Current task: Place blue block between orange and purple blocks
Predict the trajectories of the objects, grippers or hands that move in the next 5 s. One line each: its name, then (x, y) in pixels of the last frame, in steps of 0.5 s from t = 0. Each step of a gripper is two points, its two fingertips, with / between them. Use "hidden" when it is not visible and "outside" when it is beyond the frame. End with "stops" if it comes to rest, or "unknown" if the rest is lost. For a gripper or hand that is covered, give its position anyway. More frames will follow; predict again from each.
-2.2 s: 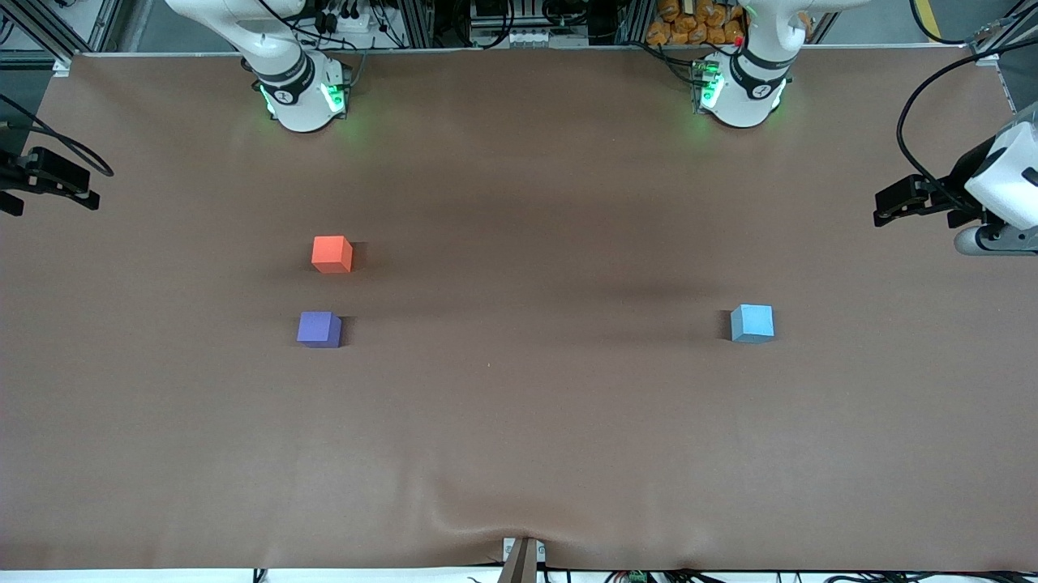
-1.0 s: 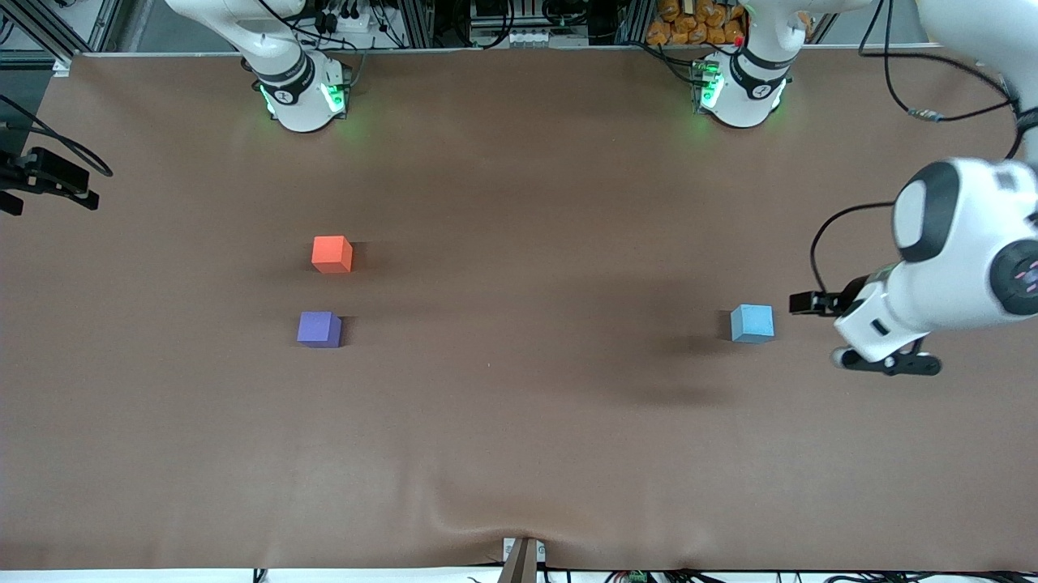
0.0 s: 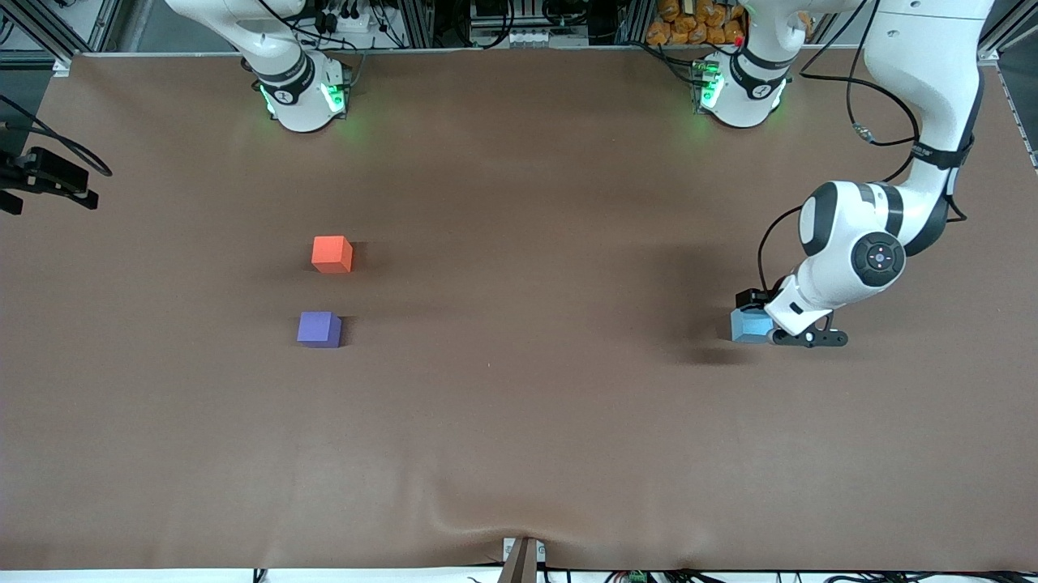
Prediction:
light blue block: (753, 322) (750, 324) (748, 325) (679, 323) hidden (493, 269) stops
robot's left gripper: (744, 307)/(787, 308) (735, 314)/(777, 315) (736, 326)/(765, 327) (672, 325)/(697, 324) (528, 285)/(553, 281) (479, 268)/(508, 268) (501, 290)/(549, 287) (654, 306)/(707, 298) (777, 258)/(836, 258) (856, 239)/(919, 237) (871, 216)/(938, 214)
robot's right gripper: (23, 208)/(93, 203) (23, 207)/(93, 202) (23, 207)/(93, 202) (23, 207)/(94, 203) (24, 208)/(95, 203) (40, 217)/(109, 211) (165, 246)/(221, 234) (300, 249)/(353, 245) (430, 278)/(477, 275) (462, 273)/(505, 270) (477, 266)/(518, 264)

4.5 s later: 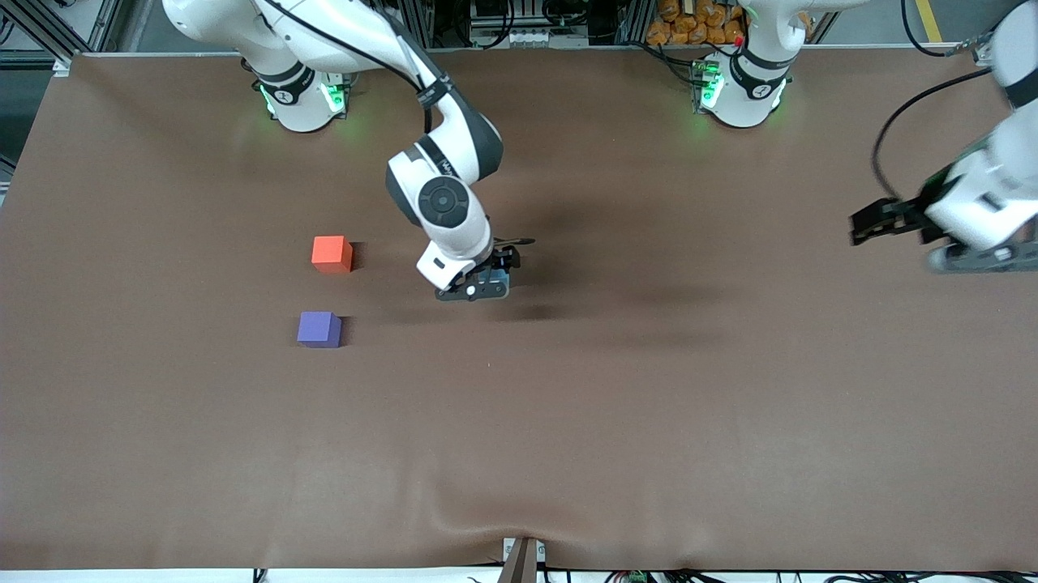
light blue block: (493, 269) (493, 269) (492, 270) (426, 280) (377, 284) (352, 285) (326, 286) stops
robot's left gripper: (855, 239)/(918, 237) (871, 216)/(938, 214) (856, 213)/(922, 213) (866, 215)/(932, 214) (865, 217)/(930, 216) (869, 227)/(934, 226) (881, 214)/(950, 218) (880, 205)/(950, 207) (860, 205)/(927, 206) stops
robot's right gripper: (462, 273)/(505, 270) (477, 265)/(518, 263) (483, 269)/(508, 268) (417, 275)/(444, 274) (307, 281)/(332, 281) (286, 280)/(309, 281) (297, 282)/(320, 282) (310, 286)/(332, 286) (314, 287)/(335, 287) (306, 287)/(340, 287) (251, 289)/(299, 289)

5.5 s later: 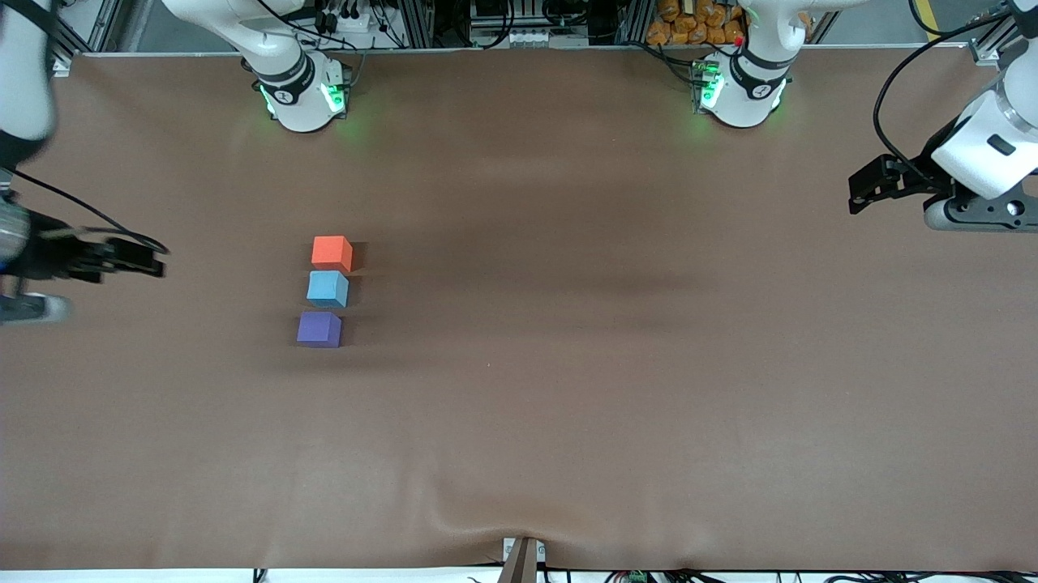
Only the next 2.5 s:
robot's left gripper: (854, 208)/(922, 210) (869, 215)/(937, 215) (868, 215)/(936, 215) (867, 221)/(936, 222) stops
robot's right gripper: (104, 277)/(162, 272) (38, 242)/(106, 237) (1, 204)/(74, 202) (14, 177)/(90, 175) stops

